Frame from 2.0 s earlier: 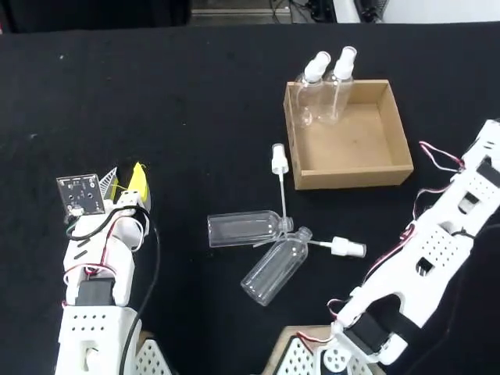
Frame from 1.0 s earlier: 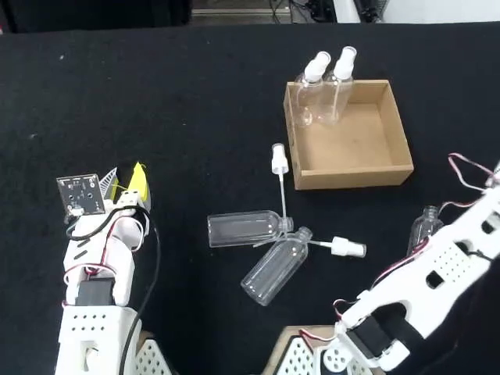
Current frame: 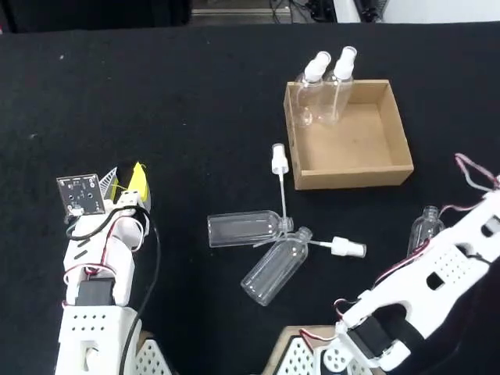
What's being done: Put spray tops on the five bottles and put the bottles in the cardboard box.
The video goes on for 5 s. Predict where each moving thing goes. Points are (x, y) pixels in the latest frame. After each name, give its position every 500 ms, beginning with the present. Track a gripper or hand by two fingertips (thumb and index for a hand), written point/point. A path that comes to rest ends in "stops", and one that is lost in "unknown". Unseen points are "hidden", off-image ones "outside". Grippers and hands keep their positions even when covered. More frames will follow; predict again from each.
white spray top with tube: hidden hidden hidden hidden (479, 228) (484, 215) (489, 202) (365, 195) (310, 216) (254, 238) (199, 259)
left gripper: (116, 167)/(138, 162) (116, 167)/(138, 162) (116, 167)/(138, 162) (116, 167)/(138, 162) (116, 167)/(138, 162) (116, 167)/(138, 162) (116, 167)/(138, 162) (116, 167)/(138, 162) (102, 170)/(122, 163) (87, 173)/(106, 164) (72, 176)/(90, 164)
right gripper: outside outside outside outside (475, 195)/(492, 205) outside outside (359, 163)/(380, 166) (298, 189)/(317, 187) (236, 215)/(255, 208) (175, 241)/(193, 228)

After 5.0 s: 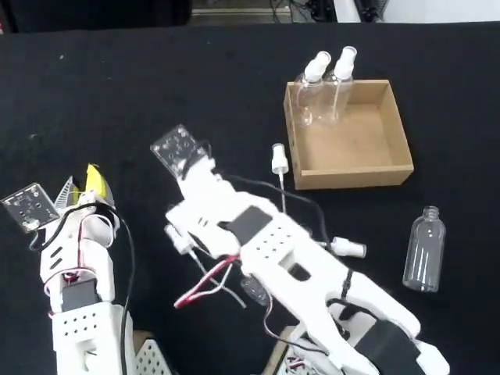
white spray top with tube: (199, 259) (199, 259) (199, 259) (199, 259) (199, 259) (199, 259) (199, 259) (199, 259) (195, 262) (167, 262) (139, 213)
clear plastic bottle: (425, 250) (425, 250) (425, 250) hidden hidden hidden (348, 191) (340, 201) (338, 205) (338, 207) (322, 202)
left gripper: (72, 176)/(90, 164) (92, 180)/(112, 172) (112, 184)/(133, 179) (121, 190)/(142, 187) (121, 190)/(142, 187) (125, 196)/(148, 194) (129, 203)/(154, 204) (142, 219)/(175, 218) (159, 243)/(202, 237) (154, 235)/(176, 233) (130, 183)/(153, 180)
right gripper: (175, 241)/(193, 228) (287, 222)/(313, 223) (399, 204)/(433, 218) (419, 220)/(457, 237) (416, 229)/(450, 243) (383, 212)/(421, 221) (342, 188)/(385, 191) (318, 189)/(364, 190) (317, 194)/(362, 195) (316, 196)/(361, 197) (300, 192)/(346, 190)

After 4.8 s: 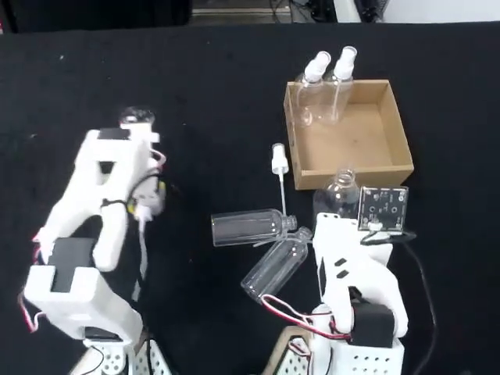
white spray top with tube: (142, 237) (134, 177) (184, 87) (216, 48) (192, 58) (206, 83) (241, 101) (242, 105) (251, 114) (260, 123) (264, 135)
clear plastic bottle: (336, 209) (302, 191) (299, 170) (279, 166) (266, 169) stops
left gripper: (133, 208)/(155, 206) (127, 145)/(150, 141) (170, 57)/(200, 59) (199, 19)/(233, 23) (162, 36)/(209, 36) (175, 60)/(225, 64) (218, 72)/(263, 84) (221, 77)/(266, 89) (233, 85)/(273, 98) (245, 93)/(281, 107) (242, 94)/(278, 107)
right gripper: (315, 198)/(360, 198) (279, 183)/(325, 178) (276, 158)/(321, 151) (255, 155)/(296, 142) (241, 159)/(280, 143) stops

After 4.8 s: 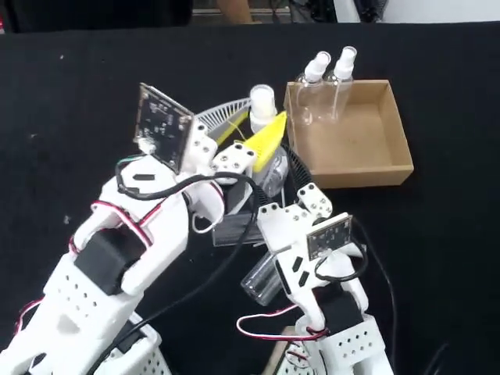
white spray top with tube: (265, 129) (264, 144) (262, 159) (361, 143) (430, 134) (475, 145) (482, 153) (489, 161) (495, 168) hidden hidden
clear plastic bottle: (267, 170) (266, 171) (266, 173) (360, 171) (424, 165) (464, 173) (470, 175) (476, 178) (481, 181) (484, 182) (486, 183)
left gripper: (252, 98)/(286, 112) (226, 87)/(267, 99) (200, 76)/(248, 87) (135, 117)/(173, 115) (159, 140)/(193, 141) (161, 152)/(193, 154) stops
right gripper: (241, 159)/(281, 143) (241, 161)/(280, 144) (241, 162)/(280, 145) (337, 151)/(383, 153) (402, 144)/(452, 153) (446, 153)/(484, 167) (454, 154)/(489, 172) (462, 155)/(493, 177) (469, 156)/(497, 181) (472, 156)/(498, 182) (475, 156)/(498, 183)

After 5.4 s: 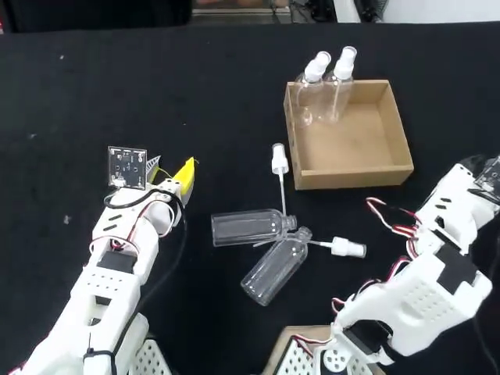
white spray top with tube: hidden hidden hidden hidden (491, 155) hidden (491, 158) (484, 146) (466, 89) (424, 80) (397, 82)
clear plastic bottle: (488, 184) (489, 183) (490, 179) (488, 179) (482, 178) (487, 180) (481, 180) (470, 169) (452, 114) (413, 105) (388, 107)
right gripper: (478, 155)/(498, 184) (481, 153)/(498, 184) (487, 148)/(498, 184) (487, 146)/(498, 181) (481, 145)/(498, 172) (483, 150)/(498, 177) (473, 149)/(497, 174) (459, 139)/(489, 161) (435, 89)/(472, 106) (397, 81)/(432, 94) (373, 82)/(408, 93)
human hand: outside outside outside outside outside outside outside outside outside (453, 357)/(468, 334) (437, 370)/(439, 347)

